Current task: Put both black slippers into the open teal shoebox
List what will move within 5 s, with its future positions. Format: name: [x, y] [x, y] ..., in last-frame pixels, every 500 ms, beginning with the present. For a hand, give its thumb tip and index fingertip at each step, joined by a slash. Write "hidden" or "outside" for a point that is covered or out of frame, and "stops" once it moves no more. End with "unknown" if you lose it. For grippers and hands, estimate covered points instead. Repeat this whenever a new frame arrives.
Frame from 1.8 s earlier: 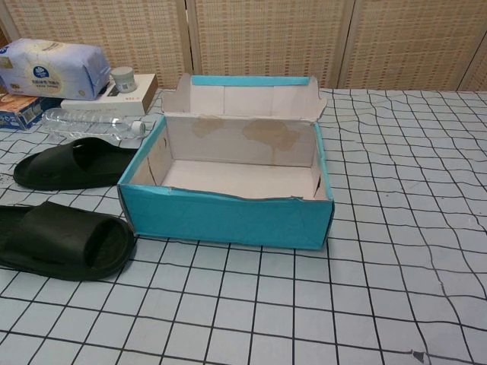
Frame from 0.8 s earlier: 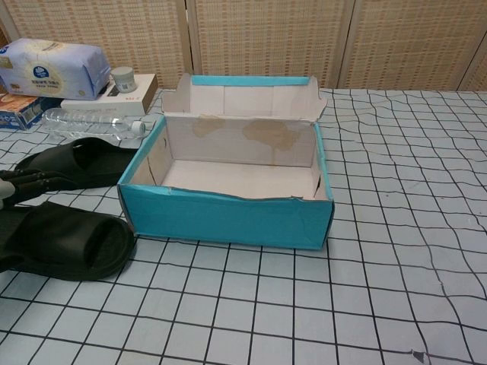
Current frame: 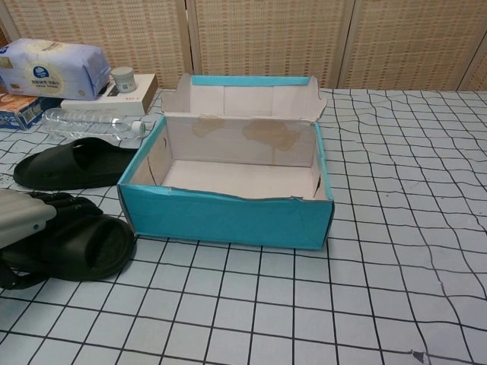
black slipper: [47, 240] [48, 242] [35, 225] [22, 160] [115, 118] [209, 128] [244, 148] [236, 154] [226, 153] [208, 161] [211, 167]
black slipper: [85, 165] [85, 165] [85, 165] [85, 165] [85, 165] [85, 165] [85, 165] [84, 166] [78, 167] [61, 170] [58, 170]
open teal shoebox: [231, 167] [231, 167] [231, 167] [231, 167] [231, 167] [231, 167] [231, 167] [228, 165] [221, 158] [204, 152] [206, 155]
left robot hand: [49, 275]/[102, 214] [54, 276]/[104, 219] [42, 259]/[90, 202] [30, 191]/[74, 129] [119, 144]/[163, 89] [217, 149]/[255, 106] [263, 167]/[291, 132] [255, 172]/[281, 139] [245, 171]/[271, 137] [224, 173]/[250, 148] [223, 177]/[252, 157]

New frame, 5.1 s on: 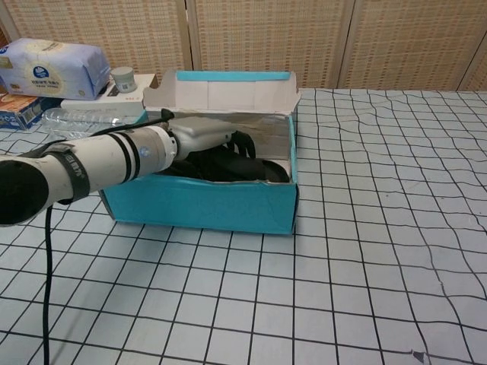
black slipper: [58, 170] [58, 170] [58, 170] [58, 170] [58, 170] [57, 169] [56, 162] [49, 127] [95, 90] [173, 98] [223, 135]
left robot hand: [224, 178]/[253, 158] [227, 159]/[262, 111] [136, 112]/[170, 55] [62, 153]/[94, 105] [37, 176]/[68, 129] [35, 182]/[66, 139] [39, 174]/[65, 136] [26, 136]/[50, 99] [65, 105]/[91, 59] [143, 111]/[171, 64] [196, 140]/[228, 99]

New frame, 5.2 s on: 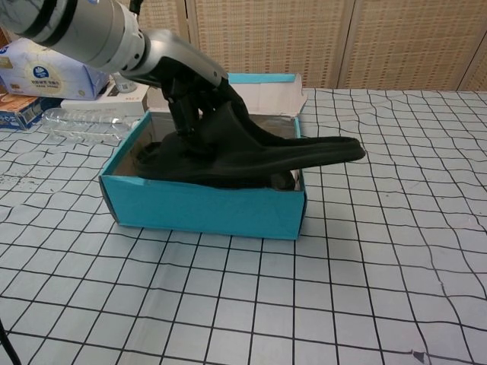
black slipper: [218, 167] [217, 169] [215, 167] [214, 168] [211, 169] [203, 167] [205, 166] [224, 169] [232, 170] stops
black slipper: [240, 152] [232, 161] [219, 148] [199, 152] [190, 170] [181, 184] [180, 196] [200, 172] [210, 165] [211, 166] [215, 168]
open teal shoebox: [210, 160] [209, 161] [208, 160] [207, 160] [205, 162] [198, 162] [198, 163] [215, 164] [224, 164] stops
left robot hand: [214, 153]/[247, 114] [210, 163]/[242, 131] [197, 147]/[228, 114] [175, 151]/[210, 120] [168, 171]/[202, 143] [162, 182]/[194, 156] [161, 198]/[196, 166] [181, 165]/[213, 142] [182, 145]/[225, 126] [185, 147]/[226, 128] [192, 153]/[229, 132]

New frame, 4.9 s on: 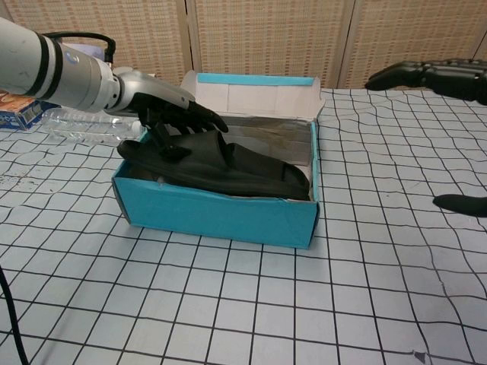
black slipper: [231, 170] [238, 167] [239, 167] [230, 164] [227, 160] [225, 158] [221, 156] [221, 156] [226, 151] stops
black slipper: [213, 168] [221, 170] [224, 170] [218, 165] [218, 163] [215, 158] [212, 154] [212, 154] [218, 140] [217, 148] [217, 148]
open teal shoebox: [224, 164] [231, 162] [232, 162] [224, 157] [221, 151] [220, 149] [219, 147] [219, 147] [226, 141] stops
left robot hand: [190, 151]/[228, 131] [200, 157]/[235, 138] [202, 160]/[238, 142] [205, 155]/[242, 139] [203, 156]/[237, 132] [209, 126]/[247, 103] [183, 121]/[224, 94] [152, 149]/[193, 113] [167, 128]/[202, 81] [154, 109]/[185, 65] [167, 142]/[198, 87]
right robot hand: [434, 201]/[365, 86] [317, 221]/[252, 151] [295, 232]/[237, 172] [287, 231]/[240, 179] [288, 229]/[242, 176] [293, 225]/[243, 174] [332, 205]/[277, 147] [420, 169]/[362, 93] [485, 182]/[449, 100] [485, 182]/[458, 100] [485, 171]/[463, 86]

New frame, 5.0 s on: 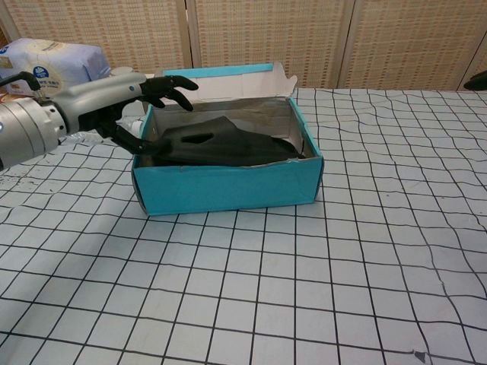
black slipper: [224, 151] [221, 145] [215, 140] [215, 142] [215, 143] [215, 143] [215, 143] [215, 141] [217, 137] [221, 136] [221, 136]
black slipper: [217, 148] [208, 142] [202, 140] [206, 146] [207, 148] [207, 148] [207, 149] [205, 153] [205, 153] [212, 147] [212, 147]
open teal shoebox: [224, 142] [217, 137] [211, 132] [212, 134] [212, 135] [212, 135] [212, 135] [210, 134] [210, 131] [215, 129] [215, 129]
left robot hand: [167, 142]/[198, 87] [153, 142]/[187, 112] [149, 147]/[180, 119] [156, 146]/[188, 109] [161, 144]/[201, 96] [171, 170]/[211, 119] [173, 182]/[215, 132] [169, 196]/[211, 150] [164, 190]/[206, 139] [148, 120]/[188, 47] outside
right robot hand: [485, 171]/[463, 86] [485, 176]/[460, 93] [485, 182]/[456, 99] [485, 184]/[451, 101] [485, 188]/[451, 105] [485, 197]/[452, 115] [485, 205]/[449, 124] [485, 205]/[450, 123] [485, 203]/[455, 121] [485, 192]/[476, 110] outside

